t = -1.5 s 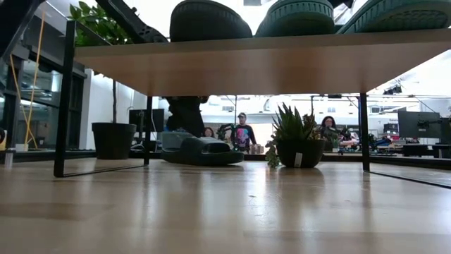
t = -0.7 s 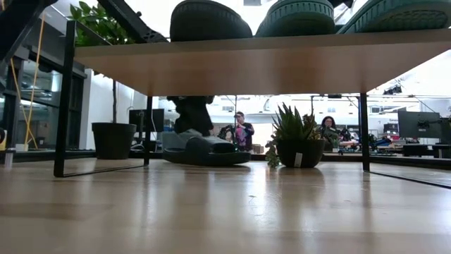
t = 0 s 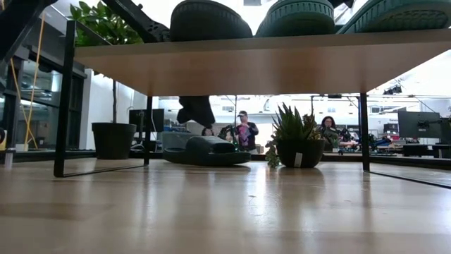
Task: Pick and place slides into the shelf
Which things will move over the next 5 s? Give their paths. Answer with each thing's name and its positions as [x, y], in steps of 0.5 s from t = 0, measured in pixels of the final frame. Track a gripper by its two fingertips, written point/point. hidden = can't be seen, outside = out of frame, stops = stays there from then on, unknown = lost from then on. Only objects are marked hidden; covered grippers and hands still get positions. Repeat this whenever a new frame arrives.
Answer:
black slide sandal: [206, 152] [206, 152] [206, 152] [206, 152] [206, 152] [206, 152] [206, 152] [206, 152] [209, 152] [212, 142] [217, 119]
left gripper: [207, 128]/[213, 126] [207, 130]/[213, 123] [207, 132]/[213, 121] [206, 134]/[213, 122] [202, 138]/[211, 127] [202, 140]/[212, 128] [203, 145]/[214, 133] [204, 146]/[214, 135] [208, 144]/[215, 138] [211, 134]/[218, 128] [216, 110]/[223, 104]

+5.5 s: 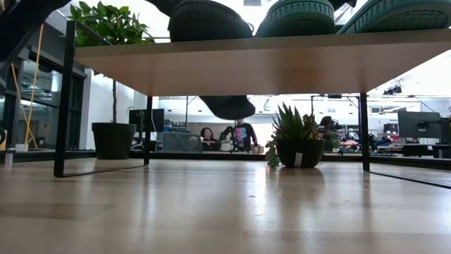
black slide sandal: [223, 96] [225, 74] hidden hidden hidden hidden hidden [180, 1] [173, 3] [161, 6] [148, 11]
left gripper: [222, 86]/[228, 80] [224, 54]/[229, 48] [221, 31]/[227, 25] [216, 21]/[222, 15] [211, 16]/[217, 10] [209, 14]/[215, 8] [206, 13]/[211, 7] [198, 11]/[203, 5] [188, 10]/[193, 3] [179, 11]/[183, 4] [168, 14]/[172, 6]

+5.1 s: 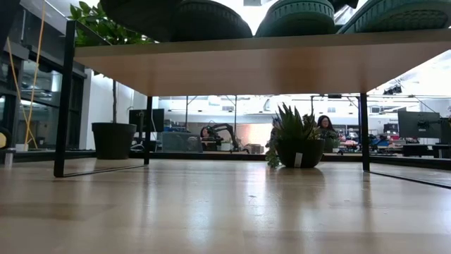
black slide sandal: [146, 12] [139, 15] [131, 18] [130, 19] [129, 21] [139, 24] [135, 25] [132, 26] stops
left gripper: [166, 14]/[170, 6] [160, 17]/[164, 9] [153, 19]/[156, 11] [151, 21]/[154, 13] [150, 24]/[153, 15] [156, 26]/[159, 17] [154, 27]/[156, 15] [151, 28]/[153, 13] [151, 29]/[152, 9] [160, 31]/[158, 8] [188, 32]/[184, 10]

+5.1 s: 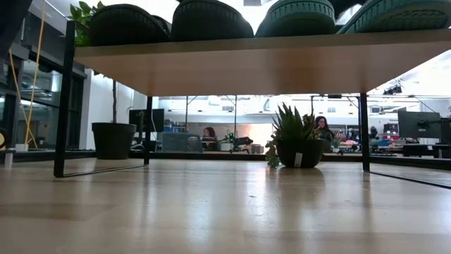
left gripper: [194, 32]/[190, 10] outside outside outside outside [122, 26]/[113, 16] [118, 38]/[110, 29] [114, 49]/[106, 42] [106, 61]/[97, 56] [97, 73]/[89, 71] [97, 73]/[89, 71]

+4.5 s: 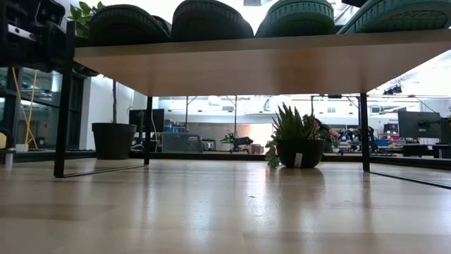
right gripper: outside outside outside outside outside [368, 78]/[374, 79] [372, 89]/[378, 90] [375, 93]/[381, 94] [377, 95]/[382, 96] stops

